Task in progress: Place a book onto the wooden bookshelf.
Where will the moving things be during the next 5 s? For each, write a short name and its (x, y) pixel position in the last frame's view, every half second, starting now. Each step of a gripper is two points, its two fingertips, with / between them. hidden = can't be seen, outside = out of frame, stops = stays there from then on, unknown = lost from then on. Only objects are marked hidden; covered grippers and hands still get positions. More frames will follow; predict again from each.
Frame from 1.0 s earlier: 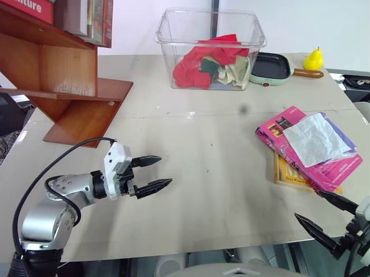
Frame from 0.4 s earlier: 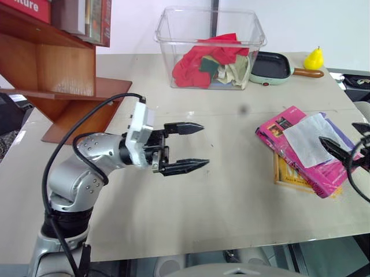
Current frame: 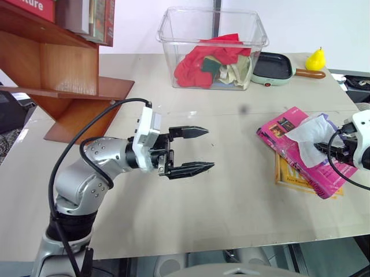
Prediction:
pink book: (309, 150) (309, 150) (309, 150) (309, 150) (309, 150) (309, 150) (306, 150) (297, 151) stops
white paper tissue: (314, 140) (364, 112) (357, 133) stops
purple sheet: (328, 140) (365, 122) hidden (363, 137) (363, 137) (363, 137) (363, 137) hidden hidden hidden (363, 137)
left gripper: (209, 132)/(214, 164) (212, 128)/(220, 162) (212, 128)/(219, 160) (215, 132)/(220, 166) (213, 136)/(218, 169) (213, 136)/(219, 167) (213, 136)/(221, 168) (216, 145)/(223, 175) (235, 149)/(242, 163) (255, 152)/(261, 151) (267, 152)/(273, 142)
right gripper: (313, 144)/(327, 133) outside (354, 122)/(365, 118) (341, 173)/(368, 163) (331, 166)/(348, 166) (346, 156)/(354, 158) (343, 139)/(346, 146) (324, 145)/(330, 152) (320, 167)/(335, 162) (315, 189)/(339, 172) (311, 203)/(342, 179)

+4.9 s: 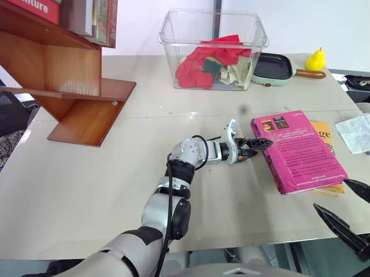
pink book: (297, 152) (301, 154) (304, 155) (289, 136) (241, 99) (193, 62) (109, 31) (60, 36) (57, 70) (56, 83) (55, 88)
left gripper: (267, 152)/(273, 142) (269, 150)/(273, 142) (270, 148)/(273, 143) (252, 130)/(255, 126) (205, 93)/(209, 93) (158, 57)/(163, 59) (77, 16)/(82, 24) (17, 20)/(22, 28) (37, 63)/(43, 74) (109, 88)/(123, 118) (160, 118)/(177, 148)
right gripper: (313, 204)/(343, 179) (304, 198)/(334, 175) (295, 192)/(325, 171) (283, 182)/(312, 161) (273, 166)/(297, 143) (264, 151)/(281, 125) (265, 119)/(280, 89) (259, 117)/(272, 87) (262, 122)/(275, 92) (258, 120)/(270, 90) (260, 132)/(272, 103)

